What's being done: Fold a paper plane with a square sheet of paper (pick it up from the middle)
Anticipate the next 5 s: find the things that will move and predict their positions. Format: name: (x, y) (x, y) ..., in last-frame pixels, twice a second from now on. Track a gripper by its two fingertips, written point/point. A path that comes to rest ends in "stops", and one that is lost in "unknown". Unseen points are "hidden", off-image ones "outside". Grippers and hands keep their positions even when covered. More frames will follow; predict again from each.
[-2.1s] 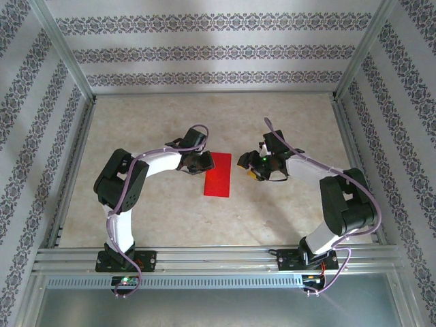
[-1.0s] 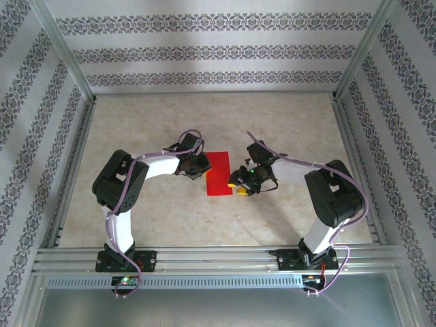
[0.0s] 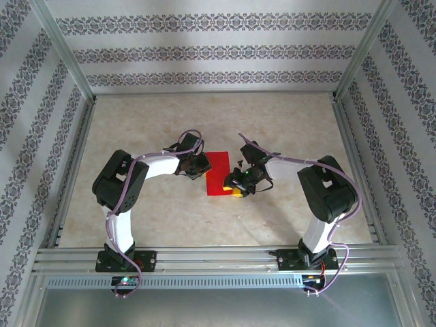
robot's right gripper: (225, 189)/(232, 193) (227, 185)/(230, 188) (234, 188)/(234, 188) (232, 184)/(232, 184) (221, 179)/(221, 179) (220, 180)/(220, 180) stops

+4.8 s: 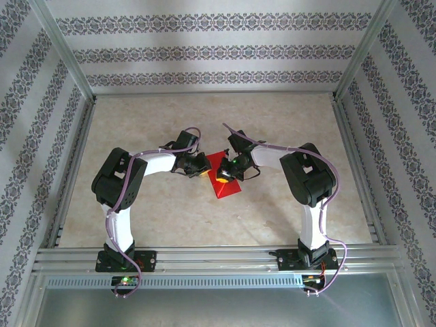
robot's left gripper: (208, 170)/(210, 169) (208, 170)/(210, 169) (208, 170)/(210, 169) (208, 170)/(210, 169) (208, 170)/(210, 169) (205, 166)/(208, 165) (200, 163)/(203, 160) (210, 170)/(212, 168) (208, 168)/(211, 167) (208, 169)/(211, 168) (213, 178)/(214, 177)

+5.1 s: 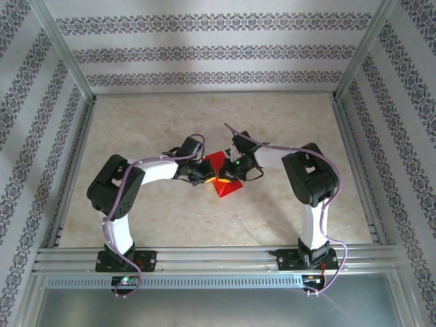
robot's left gripper: (214, 178)/(215, 177) (213, 180)/(214, 180) (212, 180)/(213, 180) (212, 179)/(212, 179) (211, 179)/(211, 179) (214, 172)/(215, 172) (222, 186)/(223, 186) (219, 189)/(220, 189) (218, 191)/(219, 190) (210, 199)/(211, 198) (216, 186)/(217, 185)

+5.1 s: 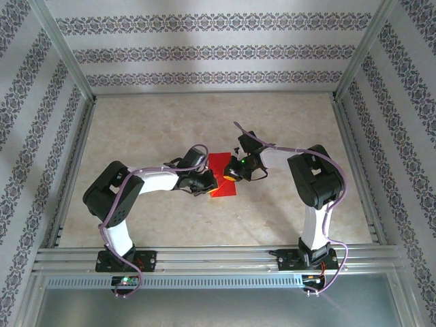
robot's left gripper: (216, 188)/(217, 187) (208, 196)/(209, 196) (212, 188)/(212, 188) (213, 190)/(214, 190) (213, 190)/(214, 190) (213, 190)/(213, 190) (214, 191)/(214, 191) stops
robot's right gripper: (225, 177)/(227, 178) (225, 177)/(227, 178) (225, 177)/(227, 178) (226, 176)/(227, 177) (219, 177)/(219, 177) (219, 183)/(219, 183) (219, 184)/(219, 184) (220, 180)/(220, 180) (234, 165)/(234, 165) (218, 185)/(218, 185) (220, 184)/(220, 184)

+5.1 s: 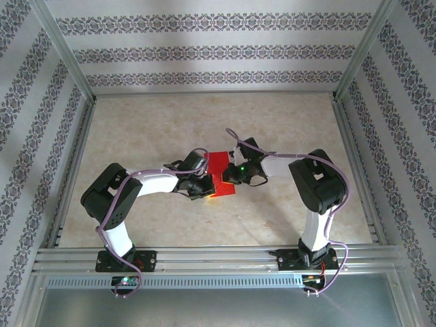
red paper sheet: (219, 174) (220, 175) (220, 175) (220, 175) (220, 175) (219, 174) (220, 174) (221, 173) (223, 162) (216, 146) (213, 144)
robot's left gripper: (213, 194)/(213, 194) (212, 194)/(213, 194) (213, 178)/(215, 178) (210, 175)/(210, 175) (209, 177)/(209, 177) (209, 176)/(209, 176) (209, 176)/(209, 176) (209, 176)/(209, 176) (189, 162)/(199, 155) (203, 157)/(212, 146) (211, 152)/(214, 146)
robot's right gripper: (224, 180)/(224, 180) (241, 162)/(242, 163) (229, 173)/(235, 177) (227, 175)/(233, 180) (225, 176)/(231, 180) (223, 175)/(228, 179) (223, 176)/(226, 178) (222, 175)/(223, 175) (225, 156)/(225, 156) (220, 141)/(220, 141) (218, 141)/(218, 141)

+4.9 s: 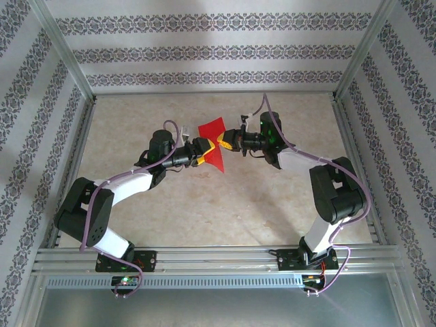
red paper sheet: (213, 144) (213, 142) (202, 141) (186, 150) (187, 163) (187, 163) (187, 164) (194, 168) (207, 174) (215, 178) (215, 178)
robot's left gripper: (210, 153)/(214, 146) (212, 151)/(213, 148) (206, 156)/(206, 156) (181, 152)/(181, 152) (184, 168)/(186, 169) (188, 170)/(205, 169) (141, 178)/(161, 165) (138, 180)/(157, 165) (154, 178)/(172, 165) (179, 180)/(196, 168) (192, 187)/(204, 177)
robot's right gripper: (218, 140)/(218, 140) (217, 140)/(218, 141) (236, 138)/(240, 146) (253, 139)/(265, 147) (258, 141)/(274, 150) (244, 150)/(263, 159) (189, 167)/(205, 169) (180, 175)/(195, 176) (210, 190)/(223, 186) (215, 168)/(227, 169) (216, 172)/(226, 175)

